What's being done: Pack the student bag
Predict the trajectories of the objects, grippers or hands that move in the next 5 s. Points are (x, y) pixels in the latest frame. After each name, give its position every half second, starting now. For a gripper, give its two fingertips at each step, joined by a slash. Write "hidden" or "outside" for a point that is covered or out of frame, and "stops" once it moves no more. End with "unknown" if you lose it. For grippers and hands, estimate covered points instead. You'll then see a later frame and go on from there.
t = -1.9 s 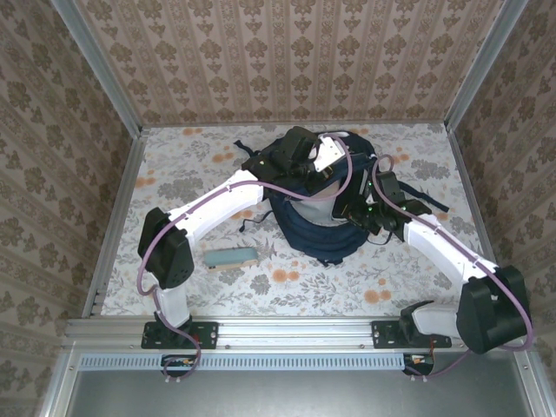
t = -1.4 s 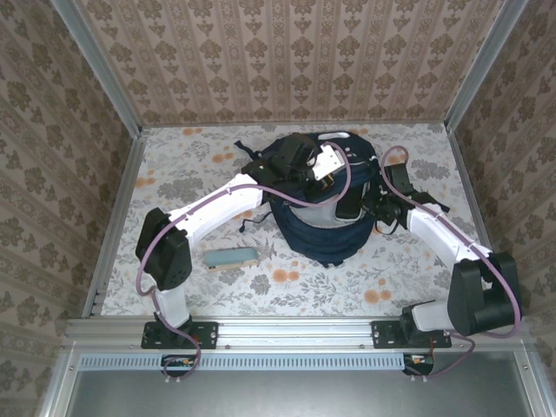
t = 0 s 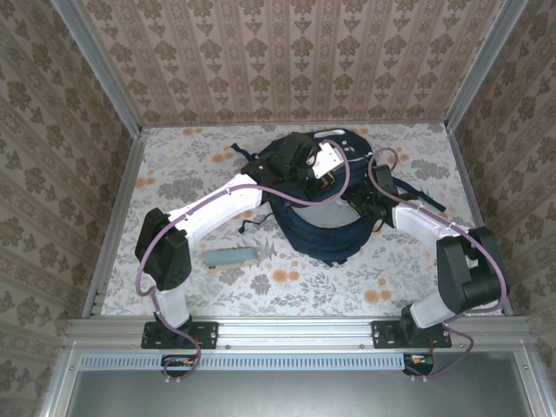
navy blue backpack: (321, 195) (321, 193) (321, 191) (321, 189) (319, 187) (317, 185) (302, 177) (297, 177) stops
robot's left gripper: (330, 178)/(330, 178) (329, 174)/(329, 174) (320, 162)/(333, 172) (265, 184)/(277, 179) (274, 187)/(282, 182) (280, 181)/(280, 180) (258, 183)/(258, 182) (261, 182)/(262, 182) (267, 184)/(268, 184) stops
robot's right gripper: (353, 200)/(356, 204) (354, 185)/(359, 190) (377, 205)/(391, 219) (339, 206)/(356, 216) (319, 206)/(336, 214) (322, 210)/(338, 217) (314, 185)/(329, 189) (290, 212)/(306, 216) (281, 211)/(291, 218) (287, 209)/(295, 217) (295, 216)/(296, 216)

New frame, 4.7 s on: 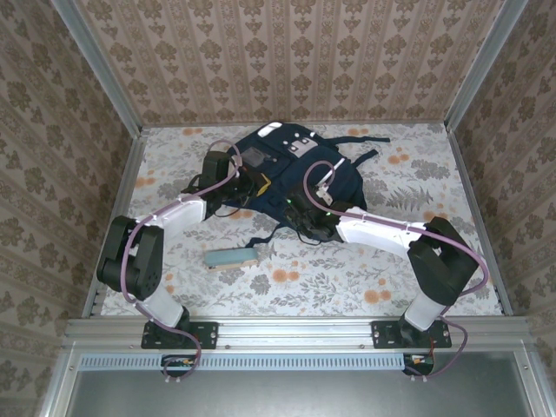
navy blue backpack: (297, 180) (298, 180) (303, 181) (293, 179) (282, 178) (280, 177) (280, 177) (280, 177) (279, 178) (268, 177) (267, 176)
robot's left gripper: (268, 184)/(268, 183) (267, 184)/(267, 184) (266, 187)/(266, 187) (233, 182)/(242, 171) (243, 200)/(249, 191) (246, 209)/(249, 199) (251, 204)/(253, 198) (251, 203)/(251, 202) (245, 199)/(245, 199) (214, 202)/(219, 192) (227, 210)/(231, 198)
robot's right gripper: (291, 212)/(296, 216) (300, 218)/(300, 218) (330, 219)/(330, 219) (282, 215)/(282, 215) (262, 212)/(262, 212) (261, 212)/(262, 212) (261, 212)/(262, 213) (288, 215)/(288, 215) (311, 209)/(311, 209) (260, 214)/(260, 214) (247, 216)/(247, 216)

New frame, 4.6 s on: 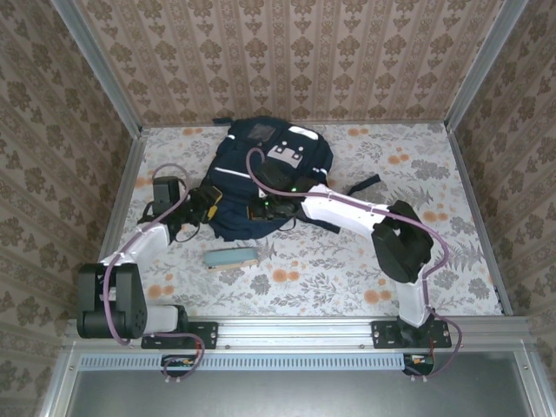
navy blue backpack: (266, 176) (267, 176) (268, 176) (268, 176) (267, 177) (271, 178) (280, 180) (286, 182) (290, 183) stops
robot's left gripper: (215, 206)/(220, 195) (228, 210)/(233, 198) (239, 206)/(239, 204) (241, 209)/(241, 208) (240, 207)/(240, 207) (242, 208)/(242, 208) (238, 211)/(247, 202) (242, 211)/(253, 202) (252, 213)/(263, 205) (261, 217)/(272, 210) (263, 214)/(273, 207)
robot's right gripper: (253, 213)/(253, 213) (246, 216)/(247, 216) (252, 219)/(253, 219) (290, 209)/(291, 209) (304, 192)/(305, 192) (307, 190)/(307, 190) (332, 181)/(343, 185) (317, 167)/(339, 173) (304, 173)/(326, 178) (302, 196)/(325, 196) (311, 205)/(325, 203)

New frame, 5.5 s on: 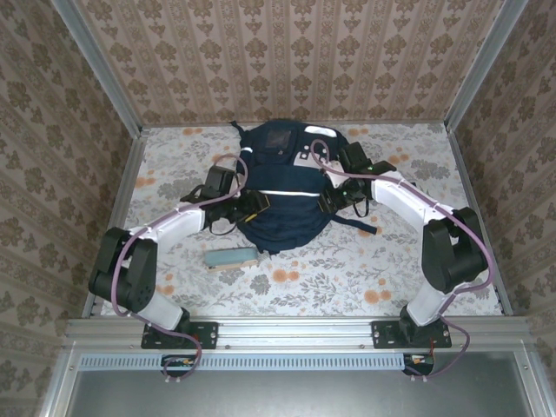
navy blue backpack: (292, 182) (292, 182) (294, 182) (305, 183) (308, 183) (308, 183) (308, 183) (311, 183) (315, 183) stops
robot's left gripper: (256, 213)/(266, 205) (252, 211)/(262, 203) (260, 211)/(265, 208) (266, 206)/(273, 200) (270, 204)/(281, 200) (290, 225)/(300, 226) (296, 223)/(303, 224) (299, 222)/(299, 222) (281, 213)/(281, 213) (298, 220)/(308, 222) (303, 215)/(317, 218)
robot's right gripper: (324, 205)/(335, 200) (324, 208)/(327, 207) (315, 220)/(316, 220) (297, 227)/(306, 224) (319, 206)/(334, 214) (313, 205)/(320, 212) (313, 208)/(318, 212) (315, 209)/(317, 210) (341, 201)/(343, 202) stops

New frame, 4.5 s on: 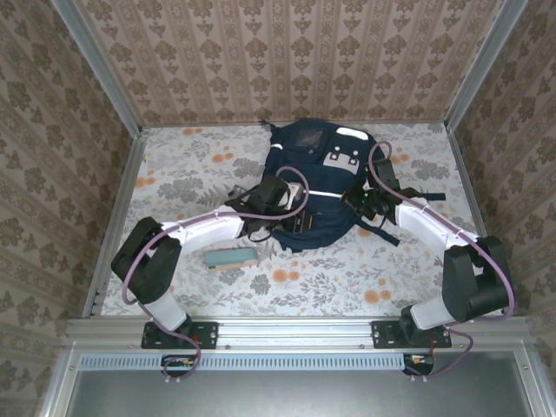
robot's left gripper: (298, 220)/(307, 222) (303, 215)/(317, 218) (309, 216)/(320, 220) (310, 216)/(315, 218) (295, 212)/(296, 212) (297, 214)/(297, 214) (306, 215)/(306, 215) (282, 202)/(282, 202) (249, 197)/(270, 197) (185, 215)/(208, 203) (164, 225)/(186, 206)
robot's right gripper: (343, 200)/(344, 201) (340, 201)/(341, 202) (340, 200)/(340, 201) (339, 200)/(340, 200) (348, 198)/(349, 199) (347, 193)/(359, 205) (344, 204)/(348, 210) (356, 191)/(356, 191) (333, 190)/(352, 200) (248, 228)/(276, 220) (221, 247)/(249, 241)

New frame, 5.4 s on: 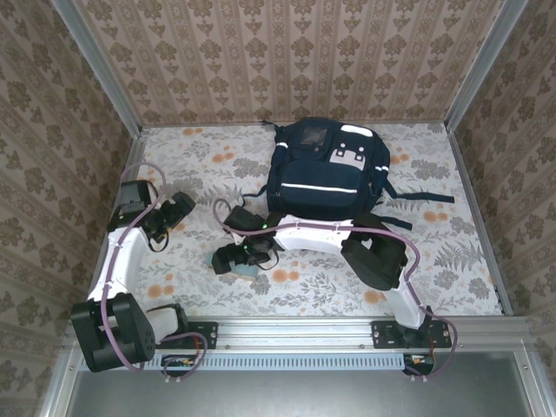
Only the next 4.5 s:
teal pencil case: (232, 266) (233, 267) (233, 265) (235, 262) (246, 255) (246, 259) (250, 253) (277, 231) (348, 204) (375, 213)
robot's left gripper: (169, 226)/(189, 206) (169, 226)/(189, 205) (169, 226)/(189, 205) (168, 225)/(188, 204) (169, 225)/(189, 204) (171, 227)/(190, 206) (169, 225)/(189, 204) (183, 217)/(205, 200) (265, 188)/(288, 197) (298, 190)/(312, 211)
robot's right gripper: (220, 269)/(247, 262) (216, 264)/(239, 250) (223, 267)/(238, 256) (228, 259)/(236, 254) (242, 250)/(251, 246) (236, 256)/(251, 252) (240, 257)/(249, 254) (268, 215)/(278, 215) (354, 193)/(364, 196) (373, 203)/(382, 208)

